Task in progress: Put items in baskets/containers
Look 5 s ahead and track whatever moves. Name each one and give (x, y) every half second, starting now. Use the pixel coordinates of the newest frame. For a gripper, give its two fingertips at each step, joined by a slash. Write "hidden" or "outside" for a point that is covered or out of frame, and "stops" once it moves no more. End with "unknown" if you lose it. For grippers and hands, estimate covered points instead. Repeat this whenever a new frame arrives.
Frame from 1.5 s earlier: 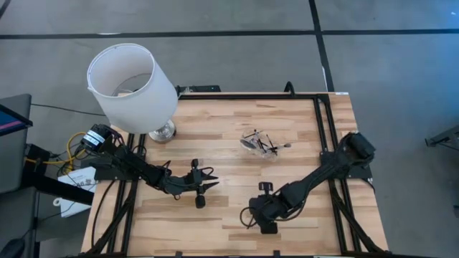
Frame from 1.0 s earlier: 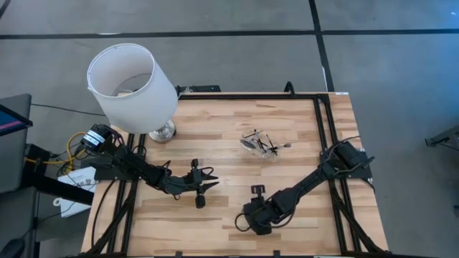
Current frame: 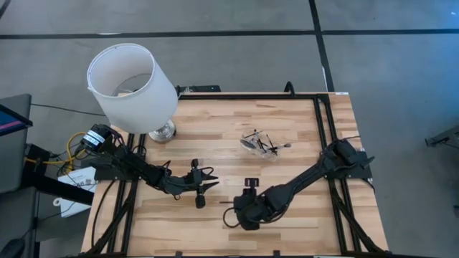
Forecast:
thin black makeup brush: (236, 202) (236, 202) (236, 202) (236, 202) (235, 201) (232, 198) (230, 197) (229, 196) (227, 194) (220, 187) (212, 178)
robot's left gripper: (218, 179)/(219, 182) (218, 179)/(219, 182) (219, 177)/(220, 180) (219, 176)/(220, 180) (219, 177)/(220, 180) (224, 193)/(223, 199) (226, 191)/(225, 199) (224, 195)/(224, 200) (225, 195)/(225, 196) (223, 191)/(223, 191) (207, 177)/(207, 178)
robot's right gripper: (240, 206)/(241, 198) (254, 199)/(256, 191) (243, 202)/(243, 196) (242, 205)/(243, 199) (240, 203)/(240, 202) (237, 199)/(237, 198) (234, 197)/(234, 197) (234, 197)/(234, 197) (233, 196)/(233, 196) (233, 190)/(233, 184) (231, 174)/(234, 166)

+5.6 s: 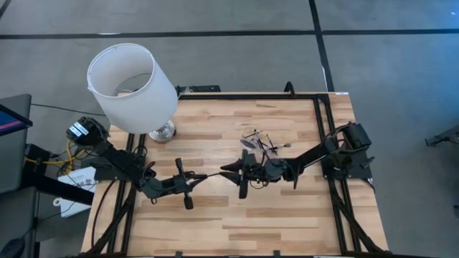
thin black makeup brush: (211, 176) (212, 175) (227, 165) (250, 139) (254, 135) stops
robot's left gripper: (207, 176)/(207, 177) (211, 174)/(211, 176) (210, 170)/(211, 175) (211, 173)/(212, 179) (211, 174)/(212, 179) (198, 156)/(198, 156) (183, 145)/(183, 145) (188, 152)/(188, 152) (184, 146)/(184, 146) (185, 147)/(185, 147) (187, 149)/(187, 149)
robot's right gripper: (220, 172)/(220, 168) (220, 172)/(220, 171) (235, 164)/(235, 164) (256, 128)/(256, 128) (252, 132)/(253, 131) (255, 134)/(257, 130) (268, 144)/(269, 138) (277, 140)/(278, 135) (287, 142)/(288, 137) (288, 148)/(289, 143) (288, 148)/(289, 143)

